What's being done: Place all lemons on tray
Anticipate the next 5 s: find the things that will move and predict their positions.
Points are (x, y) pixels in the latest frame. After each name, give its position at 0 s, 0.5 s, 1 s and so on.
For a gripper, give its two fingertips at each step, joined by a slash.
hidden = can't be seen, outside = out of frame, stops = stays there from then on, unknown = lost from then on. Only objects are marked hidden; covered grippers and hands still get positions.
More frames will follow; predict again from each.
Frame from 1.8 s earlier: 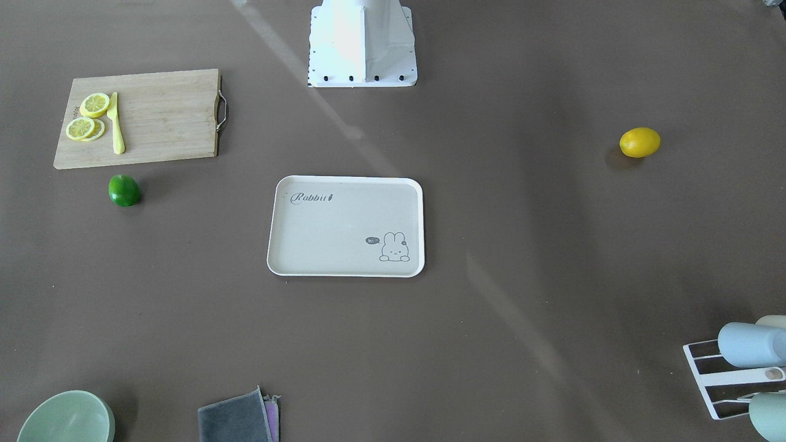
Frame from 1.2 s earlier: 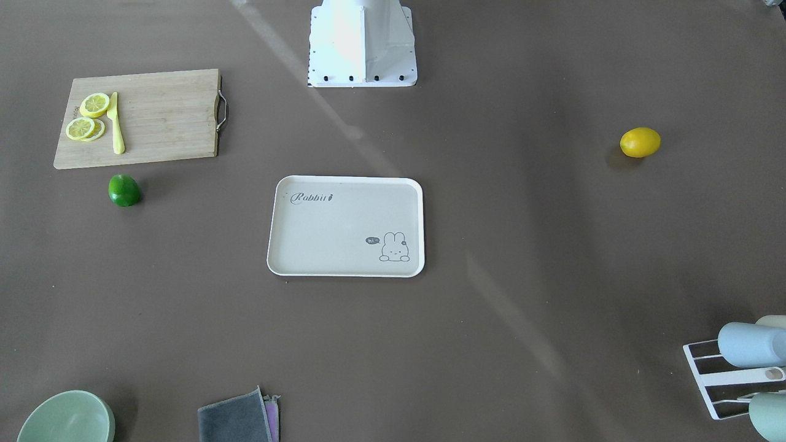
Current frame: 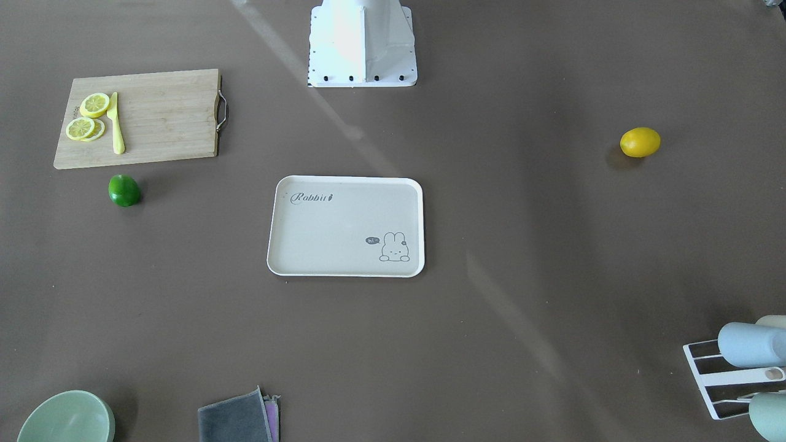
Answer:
robot's left gripper: outside outside outside outside outside outside outside/(782, 139) outside/(749, 136) (767, 157)/(727, 132) (746, 159)/(708, 132) (727, 160)/(691, 131)
robot's right gripper: outside outside outside outside outside outside (25, 197)/outside (107, 207)/(64, 229) (133, 195)/(92, 212) (135, 186)/(96, 200) (136, 186)/(96, 199)

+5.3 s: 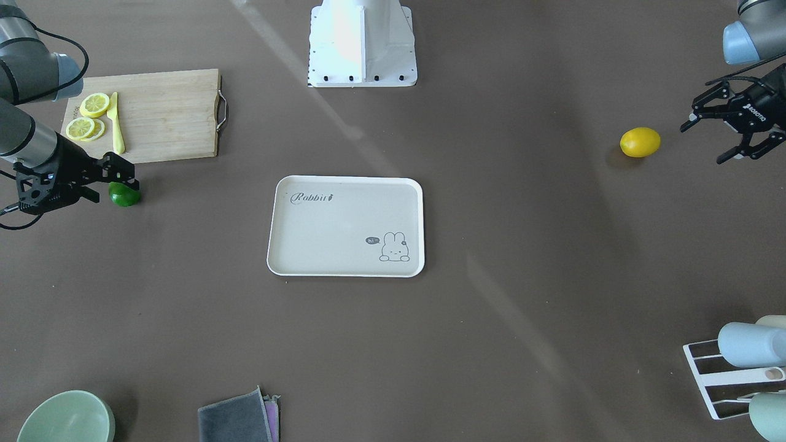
green lime: (124, 190) (136, 186) (148, 185) (161, 186) (172, 190) (183, 194) (199, 195) (216, 197) (241, 197) (264, 207) (284, 219)
yellow lemon: (640, 142) (640, 142) (640, 142) (640, 142) (640, 142) (640, 142) (638, 142) (630, 143) (583, 150) (515, 171) (440, 195)
robot's left gripper: (717, 160)/(683, 131) (714, 159)/(680, 130) (712, 158)/(679, 129) (691, 157)/(660, 127) (673, 154)/(646, 124) (662, 156)/(637, 126) (656, 160)/(633, 130) (639, 151)/(623, 128) (592, 143)/(574, 121) (526, 187)/(502, 169) (443, 204)/(415, 188)
robot's right gripper: (138, 188)/(100, 200) (145, 189)/(122, 196) (162, 175)/(140, 184) (171, 183)/(148, 192) (184, 191)/(160, 200) (195, 195)/(171, 203) (213, 200)/(188, 208) (228, 197)/(203, 205) (253, 194)/(228, 201) (278, 209)/(253, 216) (295, 220)/(270, 226)

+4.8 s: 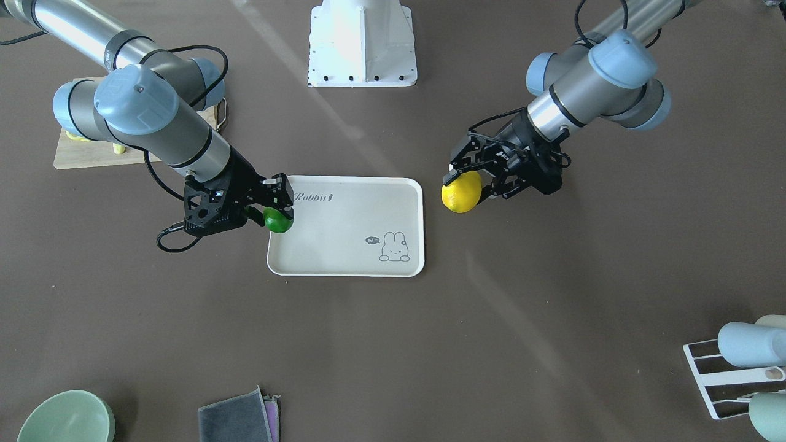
green lime: (278, 217) (293, 221) (300, 222) stops
yellow lemon: (462, 192) (409, 201) (395, 206) (385, 211) (377, 215) (378, 216) (381, 215) stops
robot's left gripper: (471, 200)/(444, 183) (418, 209)/(390, 194) (400, 219)/(371, 204) (394, 218)/(366, 205) (398, 218)/(363, 202) (433, 222)/(390, 204) (543, 250)/(495, 233) (670, 232)/(620, 220) outside/(781, 186) outside outside
robot's right gripper: (290, 217)/(265, 223) (305, 222)/(281, 228) (317, 221)/(293, 226) (327, 219)/(288, 227) (318, 219)/(273, 229) (237, 231)/(190, 246) (95, 242)/(43, 262) (51, 243)/outside outside outside outside

